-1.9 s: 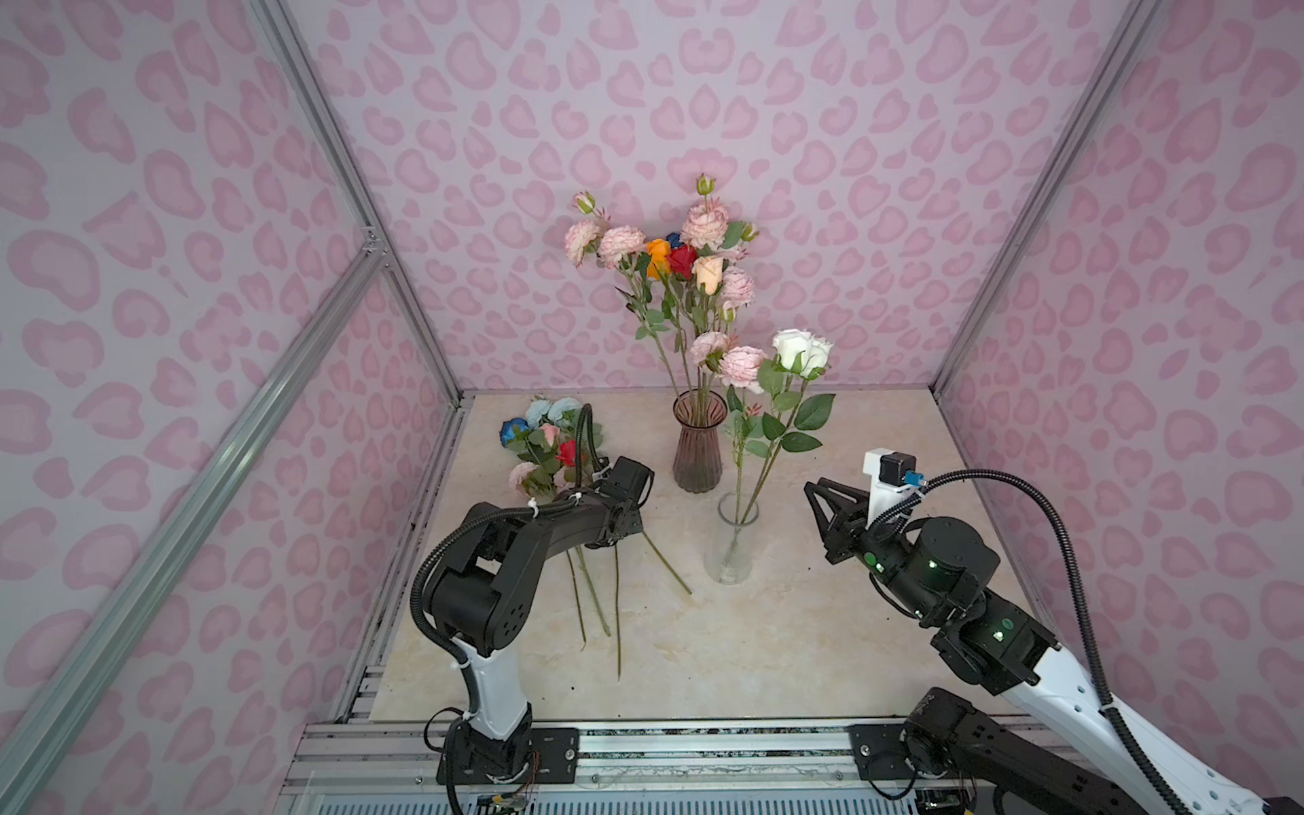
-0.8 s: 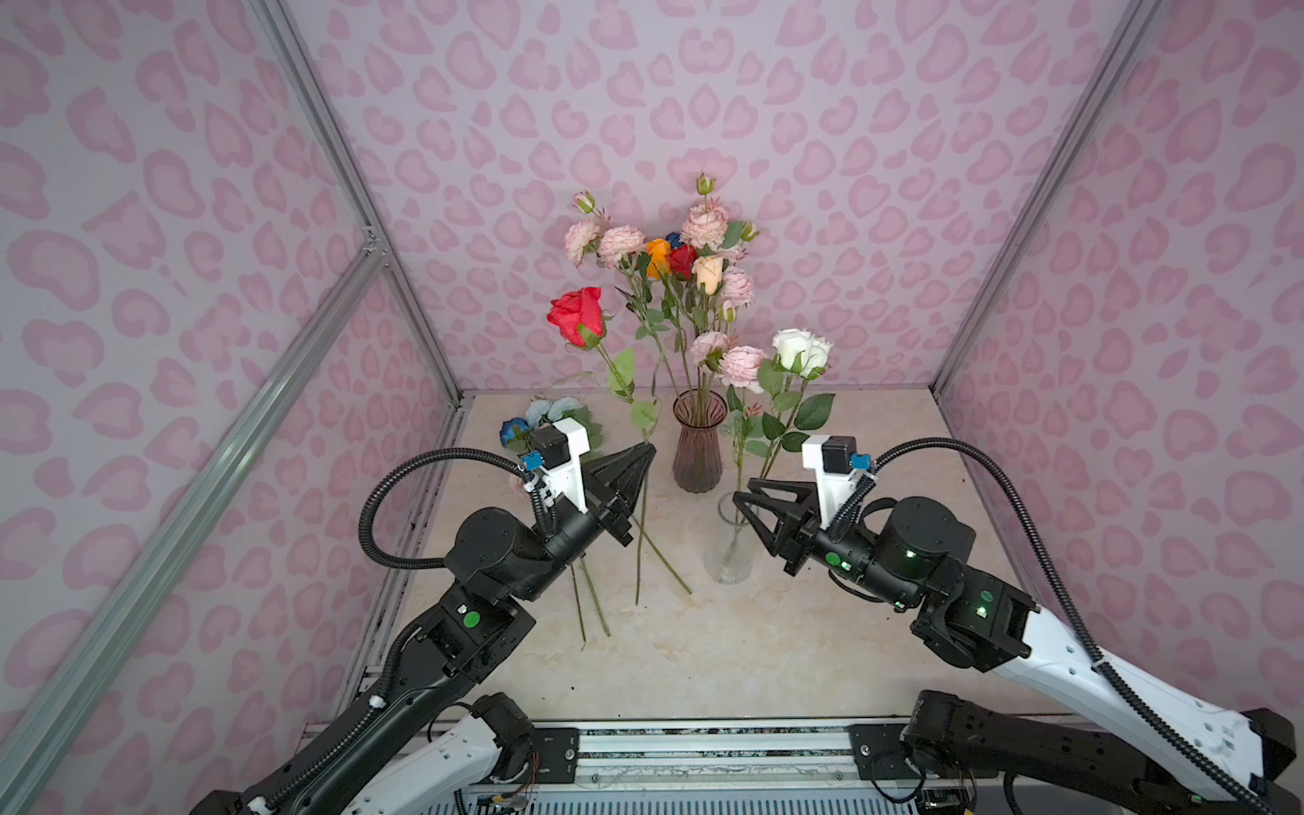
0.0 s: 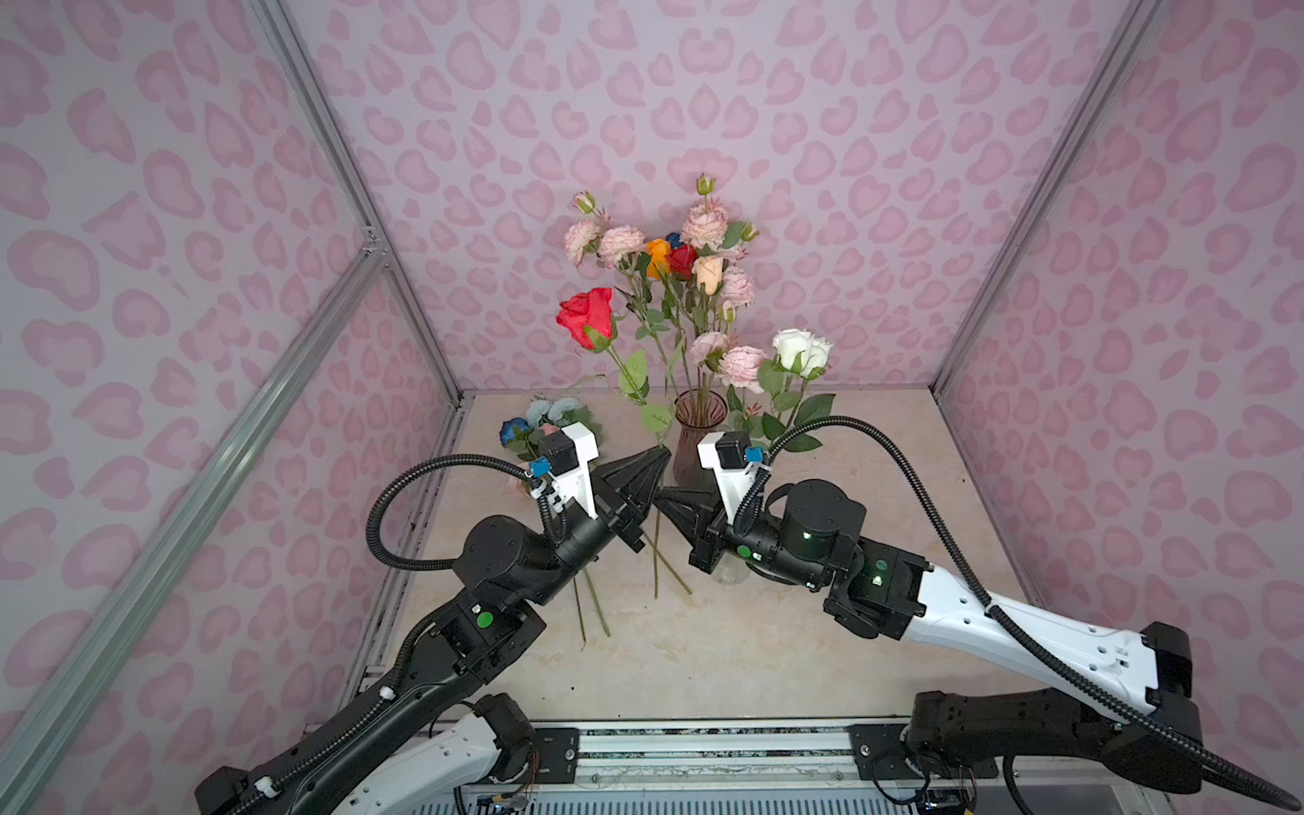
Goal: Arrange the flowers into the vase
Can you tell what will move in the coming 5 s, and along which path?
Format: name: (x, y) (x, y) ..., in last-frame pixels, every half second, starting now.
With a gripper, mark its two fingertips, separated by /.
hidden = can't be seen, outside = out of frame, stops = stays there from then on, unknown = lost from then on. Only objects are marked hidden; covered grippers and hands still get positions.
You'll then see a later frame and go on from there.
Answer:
red rose: (634, 426) (641, 412) (648, 398) (698, 377) (733, 377) (716, 423) (685, 465) stops
robot's left gripper: (667, 451)/(669, 452) (655, 450)/(665, 458) (611, 462)/(636, 480) (570, 506)/(597, 513) (579, 510)/(606, 515) (586, 516)/(612, 520) (592, 517)/(619, 520) (569, 519)/(596, 512) (545, 534)/(558, 525) (559, 538)/(567, 533) (562, 545)/(565, 543)
robot's right gripper: (654, 493)/(655, 492) (654, 487)/(654, 487) (657, 460)/(657, 460) (745, 398)/(745, 397) (747, 422)/(747, 422) (730, 471)/(735, 469) (737, 481)/(747, 475) (755, 483)/(766, 477) (791, 497)/(802, 491) stops

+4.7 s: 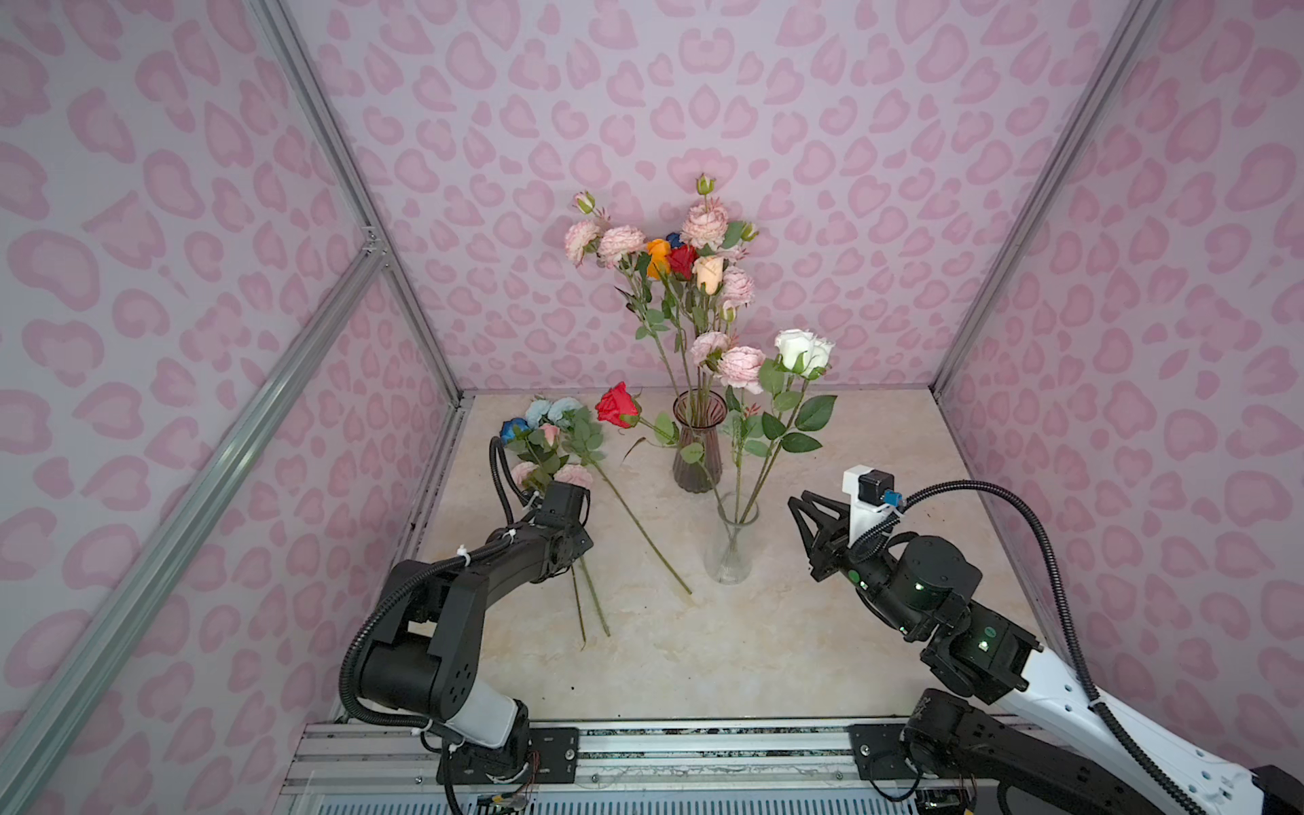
dark blue rose: (550, 520) (549, 520) (549, 520) (549, 518) (551, 508) (548, 469) (550, 476) (552, 504) stops
pale pink flower spray: (562, 534) (561, 535) (559, 535) (559, 535) (560, 529) (557, 504) (557, 509) (560, 526) stops
small pink rosebud: (558, 520) (558, 521) (558, 523) (558, 524) (558, 517) (554, 483) (550, 494) (548, 517) stops
robot's left gripper: (561, 548)/(569, 544) (560, 534)/(561, 533) (559, 506)/(567, 502) (565, 531)/(574, 527) (577, 537)/(580, 536) (572, 502)/(574, 501) (568, 519)/(570, 518) (563, 514)/(578, 506) (596, 483)/(611, 474) (607, 480)/(616, 474) (607, 474)/(608, 474)

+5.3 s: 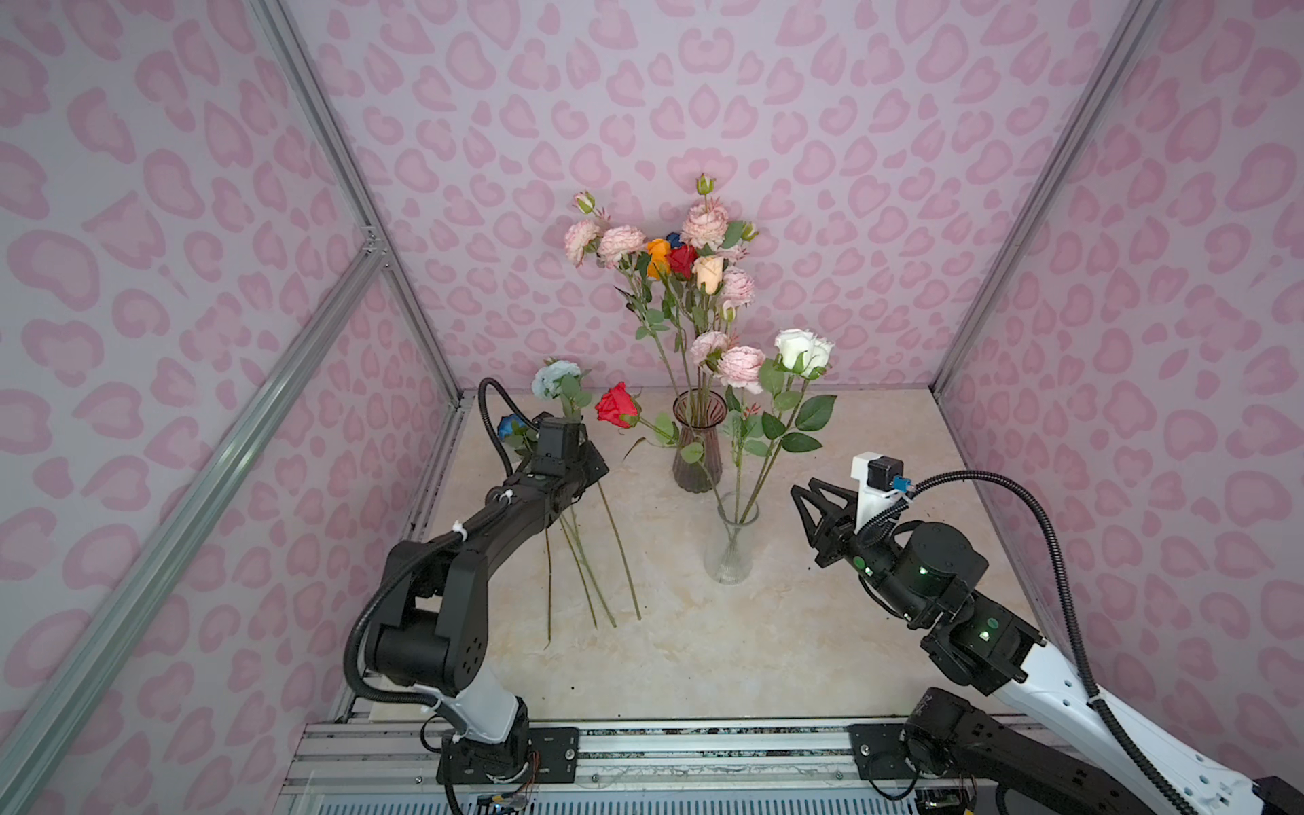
light blue flower spray: (587, 473) (585, 430) (606, 382) (616, 357) (617, 330) (758, 247) (773, 267) (736, 333) (721, 381) (745, 395) (744, 391)
robot's left gripper: (591, 462)/(593, 461) (535, 445)/(536, 444) (592, 450)/(593, 451) (630, 459)/(631, 460) (600, 455)/(619, 473) (518, 484)/(544, 486) (530, 490)/(556, 489) (540, 493)/(565, 491) (548, 491)/(573, 489) stops
robot's right gripper: (794, 488)/(809, 482) (769, 484)/(783, 474) (652, 520)/(668, 497) (615, 506)/(627, 491) (624, 489)/(625, 488) (724, 408)/(726, 407) (755, 392)/(757, 391) (731, 439)/(732, 438) (729, 473)/(731, 473) (727, 491)/(734, 486) (727, 492)/(735, 487)

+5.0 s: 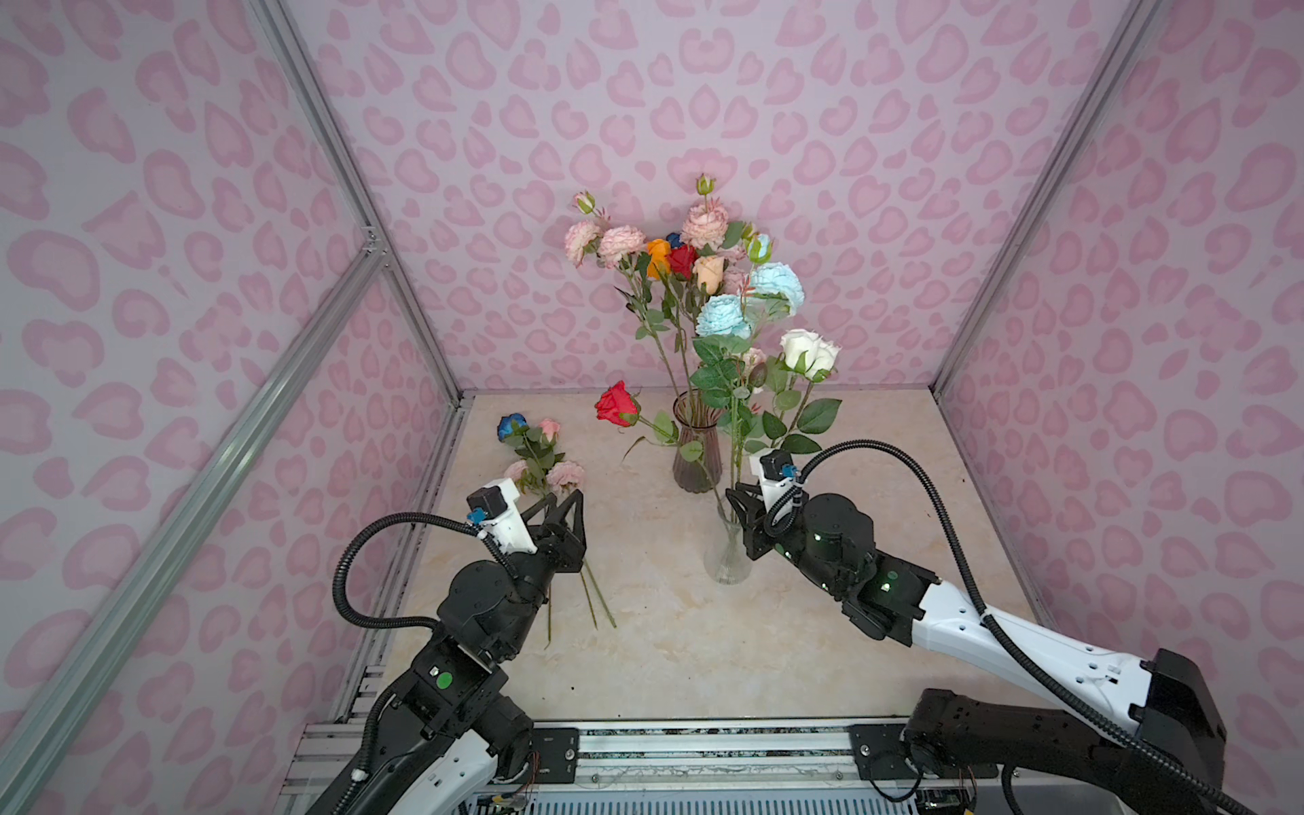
dark blue rose: (552, 509) (552, 509) (552, 509) (552, 509) (552, 509) (551, 506) (547, 483) (532, 433) (549, 397) (588, 407) (604, 402)
robot's left gripper: (556, 495)/(580, 492) (550, 514)/(571, 503) (555, 506)/(559, 504) (549, 499)/(555, 496) (547, 490)/(552, 488) (546, 487)/(547, 486) (542, 461)/(543, 461) (533, 433)/(534, 433) (565, 436)/(565, 436) (602, 451)/(603, 452) (598, 442)/(613, 459)
robot's right gripper: (727, 491)/(735, 487) (758, 488)/(767, 481) (780, 503)/(787, 499) (782, 505)/(789, 500) (777, 504)/(784, 500) (777, 504)/(784, 500) (775, 500)/(782, 496) (768, 486)/(776, 481) (680, 496)/(693, 478) (605, 495)/(619, 476) (605, 488)/(606, 487)

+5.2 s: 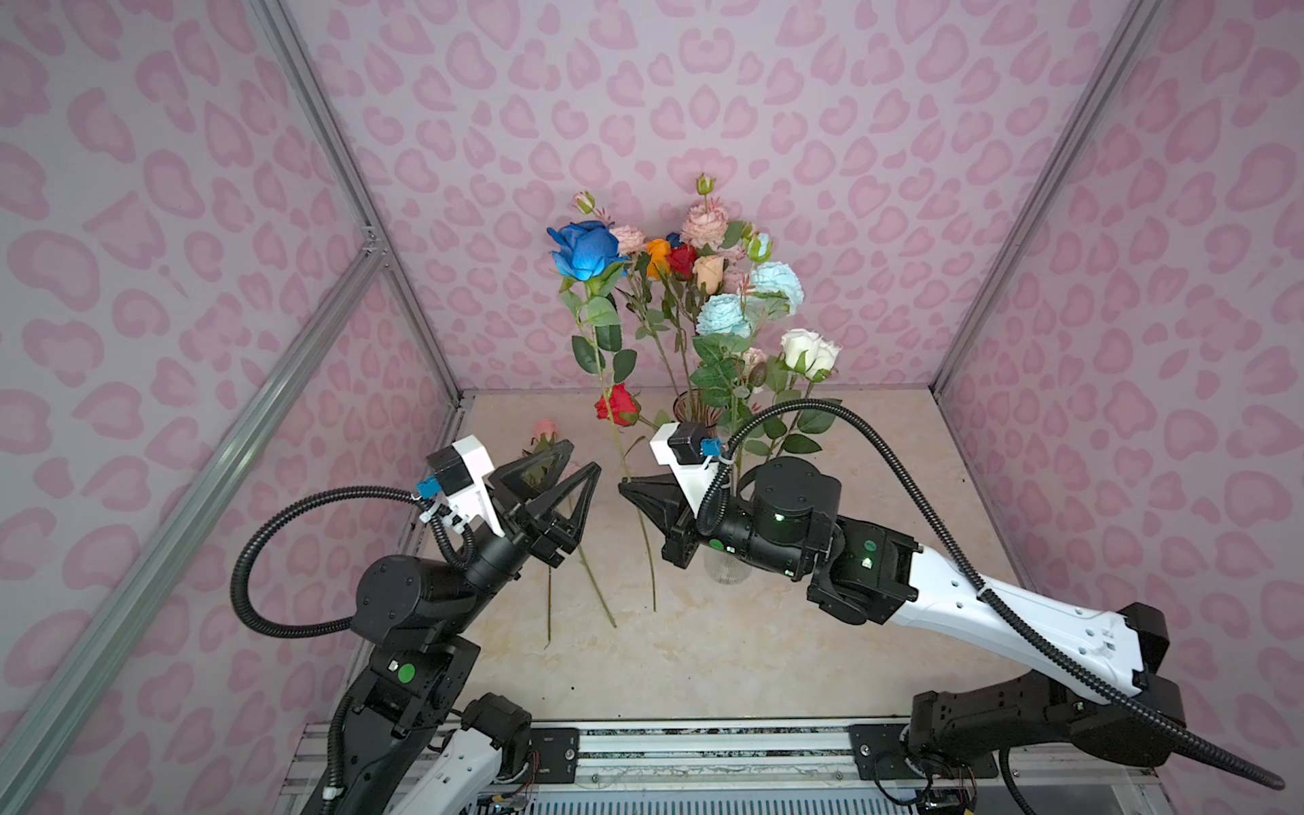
dark blue rose: (609, 399) (735, 344) (761, 345) (744, 385) (723, 412) (719, 420) (717, 420) (721, 426) (730, 443) stops
robot's left gripper: (572, 443)/(597, 464) (513, 482)/(541, 478) (531, 491)/(558, 484) (539, 495)/(565, 488) (546, 496)/(571, 489) stops
robot's right gripper: (622, 486)/(622, 485) (731, 427)/(732, 426) (749, 400)/(750, 399) (739, 447)/(744, 444) (736, 466)/(744, 462) (724, 445)/(738, 438) (696, 417)/(707, 411) (709, 419)/(710, 418) (718, 448)/(719, 448) (710, 452)/(720, 446) (719, 448)/(735, 439)

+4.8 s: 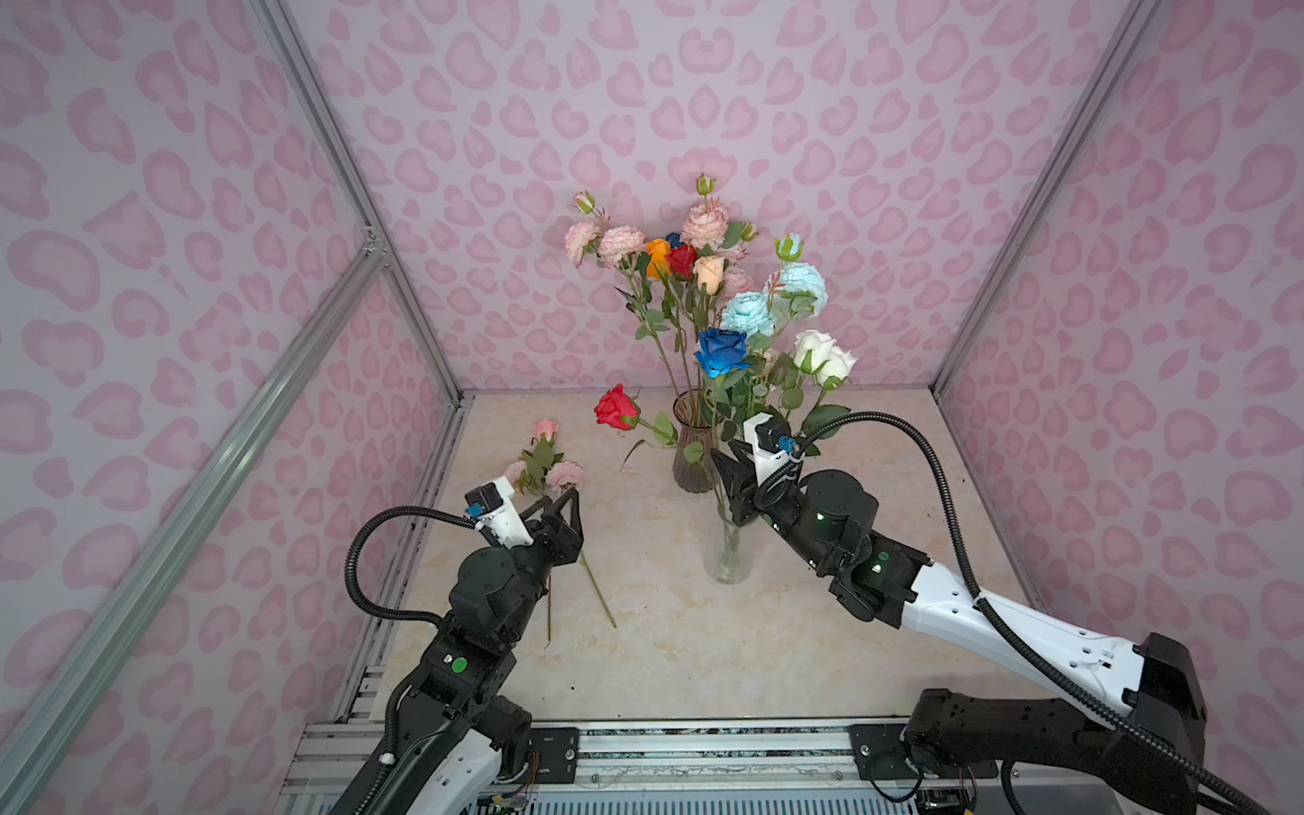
pale pink flower spray: (560, 530) (560, 530) (560, 530) (569, 492) (572, 451) (601, 405) (630, 359) (719, 383) (723, 385) (735, 378) (791, 361)
robot's left gripper: (550, 497)/(575, 491) (548, 493)/(575, 482) (565, 525)/(585, 511) (587, 545)/(589, 544) (578, 480)/(581, 479) (549, 456)/(552, 456) (648, 456)/(651, 459) (708, 477)/(710, 480) (709, 479)/(711, 481) (697, 468)/(713, 486) (602, 495)/(628, 505)
robot's right gripper: (712, 451)/(727, 443) (729, 452)/(745, 441) (782, 476)/(795, 467) (808, 482)/(823, 474) (806, 476)/(821, 469) (780, 475)/(801, 461) (734, 484)/(752, 464) (718, 474)/(733, 452) (704, 445)/(711, 436) (706, 440)/(706, 440) (757, 428)/(757, 427)

